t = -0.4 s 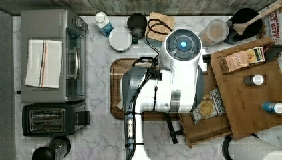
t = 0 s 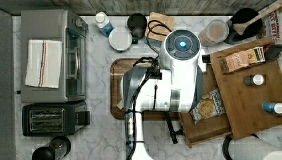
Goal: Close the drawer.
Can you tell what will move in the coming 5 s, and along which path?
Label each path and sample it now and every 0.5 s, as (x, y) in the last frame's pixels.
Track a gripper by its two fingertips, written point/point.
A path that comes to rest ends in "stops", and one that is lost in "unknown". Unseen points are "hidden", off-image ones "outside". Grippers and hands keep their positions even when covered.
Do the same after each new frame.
wooden drawer with black handle: (203, 101) (203, 101) (203, 101) (203, 101) (203, 101) (203, 101) (203, 101) (205, 100) (217, 97) (233, 91) (238, 89)
bag of potato chips: (206, 106) (206, 106) (206, 106) (206, 106) (206, 106) (206, 106) (206, 106) (208, 106) (219, 102) hidden hidden
gripper: (170, 76)/(167, 73) (169, 72)/(166, 69) (160, 69)/(157, 67) (149, 84)/(145, 84) (147, 97)/(143, 97) (147, 106)/(144, 107) (156, 113)/(153, 114) (164, 115)/(161, 116) (173, 109)/(170, 111) (198, 99)/(195, 101) (206, 97)/(203, 99)

